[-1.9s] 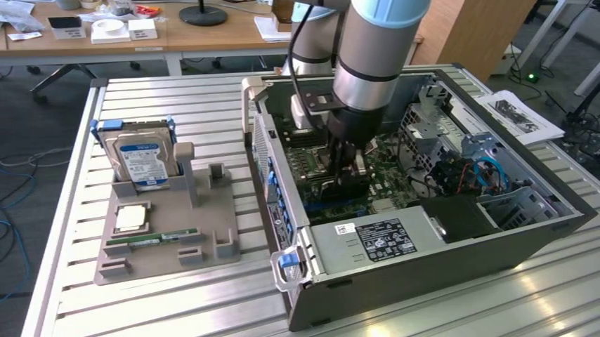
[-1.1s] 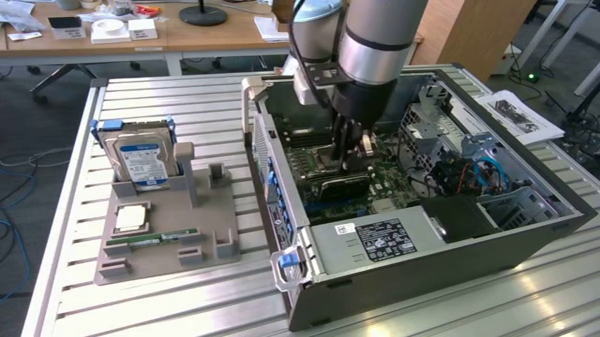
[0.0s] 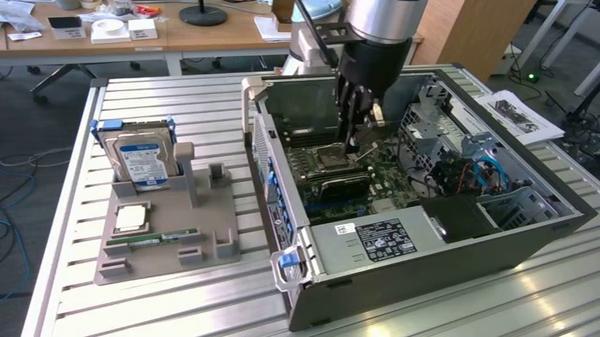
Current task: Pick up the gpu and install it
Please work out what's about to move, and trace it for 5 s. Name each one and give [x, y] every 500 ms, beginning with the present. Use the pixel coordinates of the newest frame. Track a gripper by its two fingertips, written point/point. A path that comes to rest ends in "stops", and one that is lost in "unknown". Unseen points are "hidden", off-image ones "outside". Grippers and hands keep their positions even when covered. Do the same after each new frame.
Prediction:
gripper: [342, 137]/[348, 151] [344, 132]/[350, 146] [344, 132]/[350, 146] [344, 132]/[350, 146] [344, 133]/[350, 145] [347, 138]/[347, 139] [347, 139]/[347, 139] [347, 139]/[347, 139] [346, 143]/[346, 143] [344, 147]/[344, 148] [343, 151]/[344, 151]

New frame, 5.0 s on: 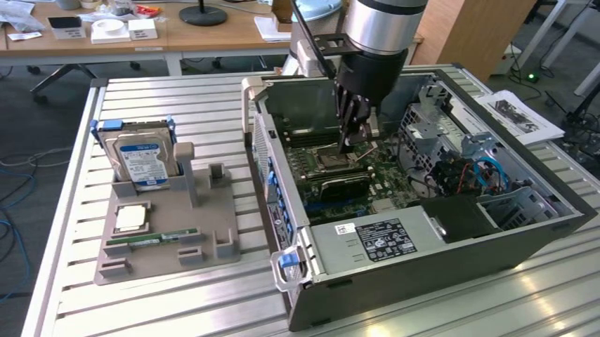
gripper: [343, 151]/[344, 151] [343, 150]/[343, 151] [342, 151]/[342, 151] [341, 154]/[341, 154] [339, 158]/[339, 158] [338, 161]/[338, 161] [337, 164]/[337, 165] [336, 166]/[336, 166] stops

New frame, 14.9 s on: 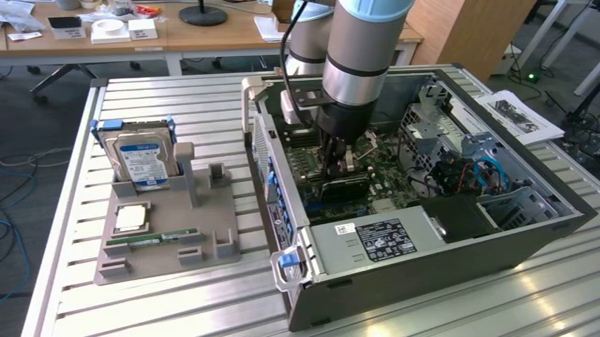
gripper: [327, 177]/[327, 177] [328, 173]/[328, 173] [329, 169]/[329, 169] [331, 165]/[331, 165] [331, 163]/[331, 163] [331, 163]/[331, 163] [331, 162]/[331, 162] [331, 162]/[331, 162] [332, 162]/[332, 162] [334, 161]/[335, 161] [338, 161]/[339, 161]

